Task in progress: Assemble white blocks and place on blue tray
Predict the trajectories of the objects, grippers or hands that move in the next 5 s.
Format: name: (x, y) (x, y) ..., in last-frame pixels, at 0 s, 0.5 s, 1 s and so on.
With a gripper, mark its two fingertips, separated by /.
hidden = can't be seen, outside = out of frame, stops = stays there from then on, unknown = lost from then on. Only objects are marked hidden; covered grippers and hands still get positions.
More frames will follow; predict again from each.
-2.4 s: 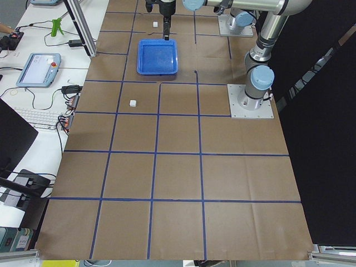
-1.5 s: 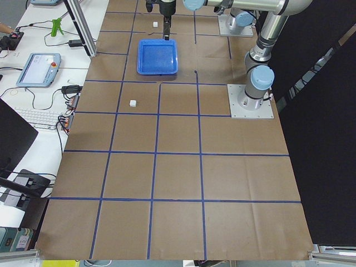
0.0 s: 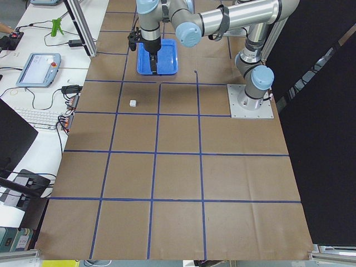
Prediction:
small white block: (133, 103) (133, 103) (133, 103) (133, 103) (133, 103) (135, 94) (139, 78) (143, 62) (152, 59) (160, 59) (160, 59)
robot's left gripper: (155, 74)/(155, 61) (141, 93)/(143, 80) (132, 106)/(135, 94) (130, 109)/(133, 96) (132, 108)/(134, 100) (132, 105)/(133, 100) (131, 82)/(135, 78) (141, 61)/(146, 61) (154, 61)/(159, 61) (159, 59)/(163, 59) (158, 60)/(164, 60)
robot's right gripper: outside outside outside (154, 2)/(142, 2) (159, 13)/(147, 13) (161, 20)/(150, 19) (163, 23)/(152, 23) (163, 23)/(153, 23) (160, 24)/(155, 24) (158, 22)/(154, 22) (156, 13)/(151, 12)

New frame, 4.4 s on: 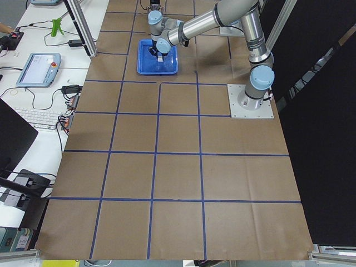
small white block: hidden hidden hidden hidden hidden (157, 37) (157, 46) (159, 50) (160, 53) stops
robot's left gripper: (158, 59)/(163, 59) (158, 60)/(163, 60) (155, 58)/(167, 58) (157, 50)/(170, 49) (167, 44)/(181, 40) (172, 42)/(187, 36) (169, 41)/(185, 35) (166, 40)/(182, 35) (161, 37)/(177, 33) (157, 35)/(171, 30) (155, 38)/(166, 30)
robot's right gripper: (159, 23)/(154, 23) (156, 14)/(151, 14) (156, 11)/(152, 11) (159, 15)/(154, 15) (160, 24)/(156, 23) (160, 35)/(155, 35) (160, 46)/(155, 46) (161, 51)/(156, 51) (163, 54)/(158, 53) stops

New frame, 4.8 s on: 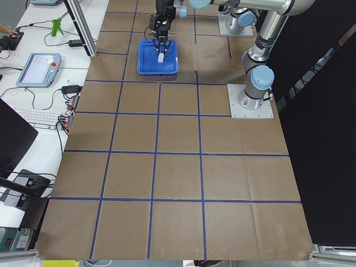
robot's left gripper: (156, 37)/(168, 30) (156, 39)/(166, 30) (161, 40)/(165, 29) (164, 42)/(167, 31) (165, 38)/(169, 28) (167, 39)/(169, 28) (168, 40)/(169, 29) (170, 41)/(171, 30) stops
robot's right gripper: (164, 55)/(160, 55) (164, 55)/(160, 55) (164, 55)/(159, 55) (164, 56)/(159, 55) (165, 56)/(159, 55) (165, 55)/(157, 54) (161, 47)/(149, 44) (161, 33)/(151, 30) (164, 19)/(157, 14) (170, 4)/outside outside

